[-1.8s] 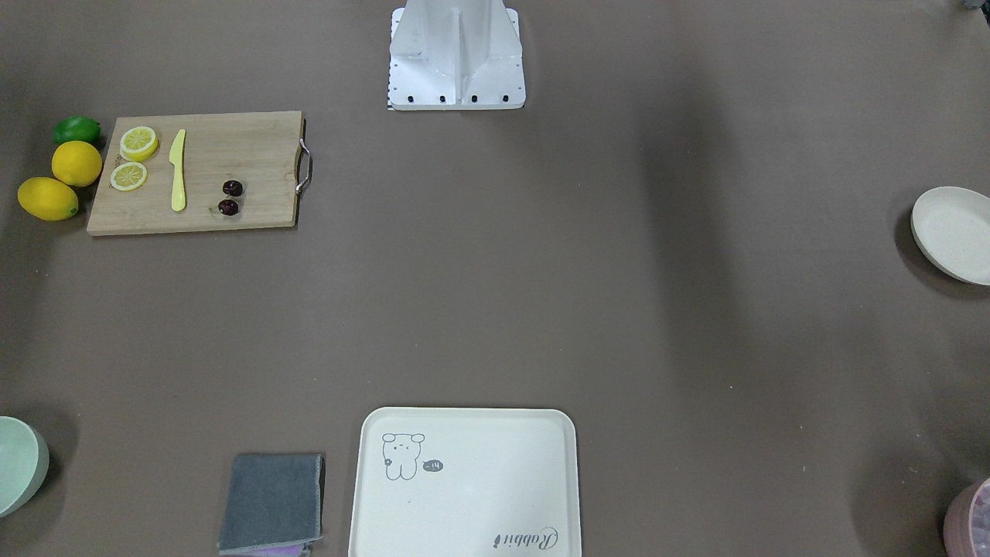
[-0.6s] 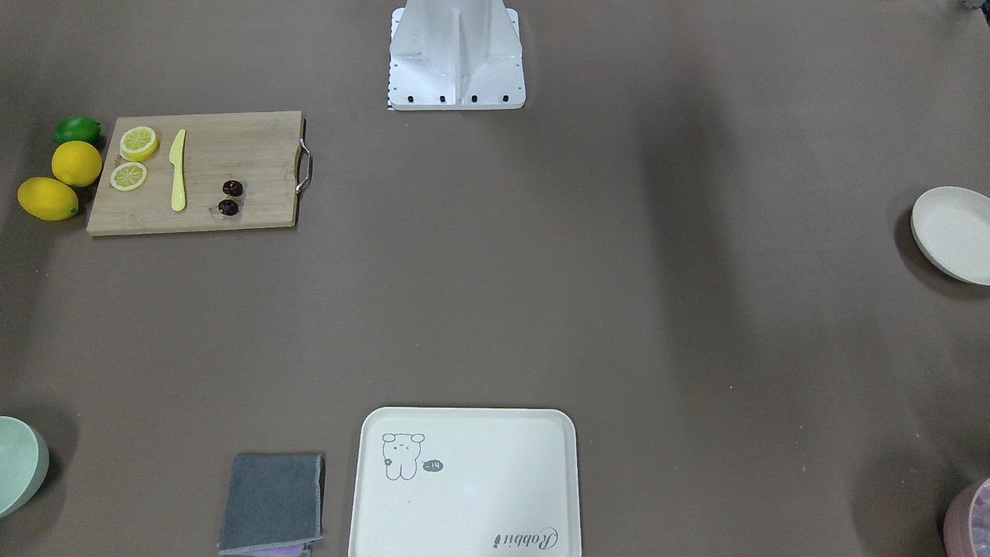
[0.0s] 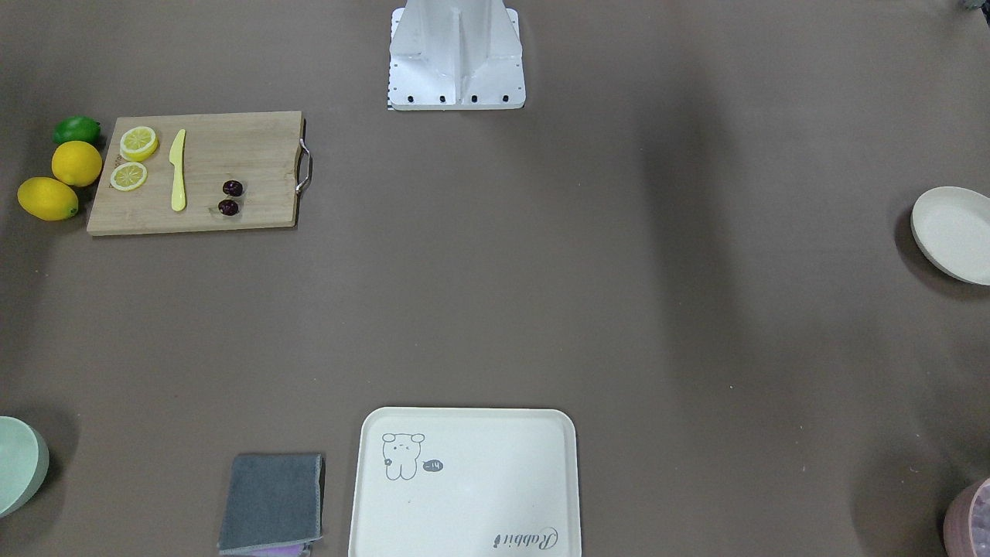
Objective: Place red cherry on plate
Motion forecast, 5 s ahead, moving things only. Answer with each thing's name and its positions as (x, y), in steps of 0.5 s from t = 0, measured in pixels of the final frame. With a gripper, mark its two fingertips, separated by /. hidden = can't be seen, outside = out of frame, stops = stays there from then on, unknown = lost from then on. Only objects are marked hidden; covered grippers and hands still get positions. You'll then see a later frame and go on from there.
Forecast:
robot's left gripper: outside outside outside outside outside outside outside outside outside/(982, 194) outside/(977, 194) outside/(973, 195)

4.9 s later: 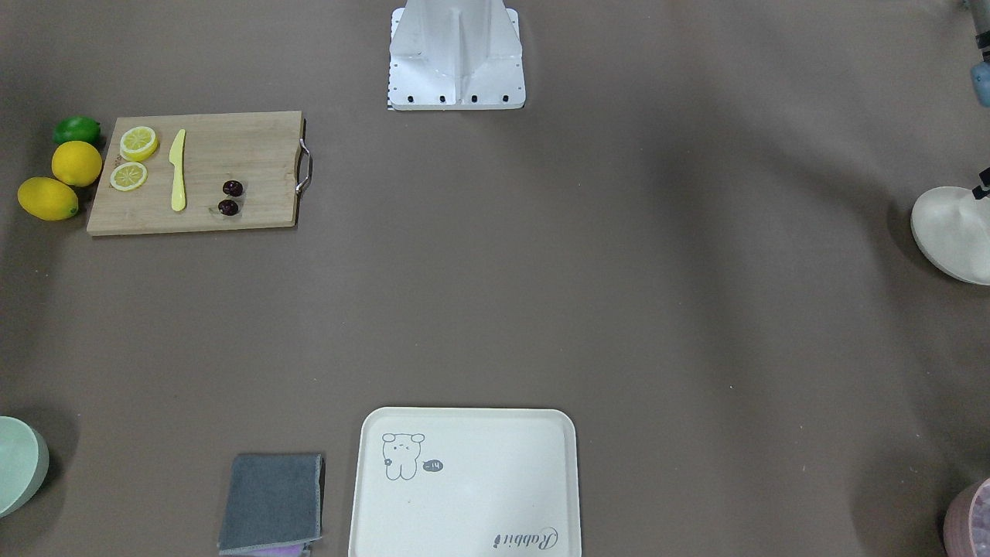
round white plate: (968, 235) (972, 235) (975, 235) (975, 239) (975, 243) (971, 245) (959, 243) (946, 240) (922, 242) (856, 258) (789, 275)
robot's left gripper: outside/(974, 195) outside/(969, 194) outside/(967, 195) outside/(969, 202) outside/(972, 213) outside/(973, 215) outside/(973, 215) (986, 219)/(983, 219) (984, 238)/(982, 238) (987, 269)/(985, 269) (866, 277)/(864, 277)

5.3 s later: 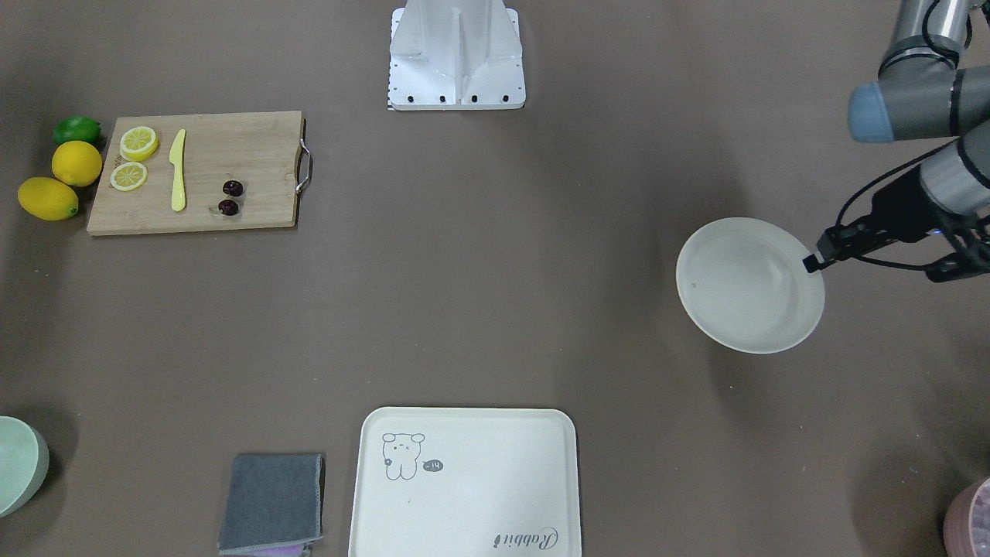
round white plate: (750, 285) (639, 268) (528, 251) (470, 250) (467, 258) stops
dark red cherry: (227, 207) (227, 207) (227, 207) (227, 207) (227, 207) (227, 207) (227, 207) (227, 207) (229, 207) (234, 207) (275, 205)
robot's left gripper: (774, 263)/(772, 263) (619, 243)/(617, 243) (540, 227)/(538, 227) (521, 232)/(519, 232) (527, 234)/(515, 236) (556, 235)/(511, 242) (563, 240)/(516, 248) (565, 242)/(518, 250) (565, 242)/(517, 250) (566, 242)/(518, 251) (577, 249)/(529, 258)
robot's right gripper: outside outside outside (85, 203)/(17, 218) (135, 192)/(70, 206) (201, 195)/(140, 205) (235, 193)/(180, 196) (259, 190)/(206, 191) (247, 201)/(217, 200) (240, 202)/(227, 202) (271, 193)/(258, 194)

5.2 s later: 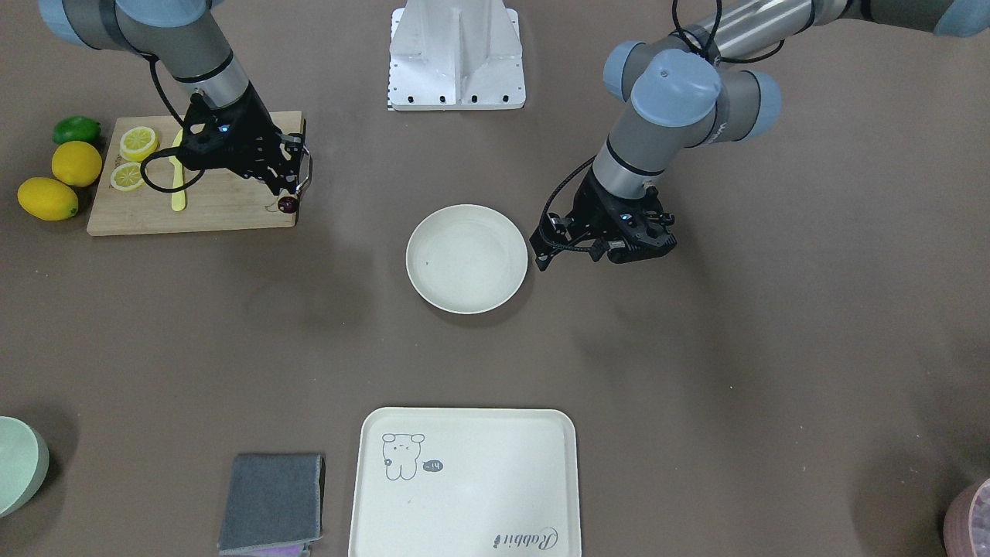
dark red cherry: (288, 204) (393, 221) (430, 231) (458, 241) (467, 244) stops
robot's left gripper: (588, 256)/(540, 264) (643, 281)/(592, 288) (667, 292)/(617, 301) (672, 293)/(622, 302) (668, 294)/(618, 302) (676, 301)/(624, 305) (758, 316)/(701, 319) (893, 286)/(832, 287) outside outside outside
robot's right gripper: (296, 195)/(283, 196) (398, 210)/(386, 212) (465, 217)/(453, 219) (475, 231)/(462, 232) (478, 235)/(453, 237) (478, 220)/(422, 224) (369, 206)/(304, 203) (144, 233)/(67, 238) outside outside outside

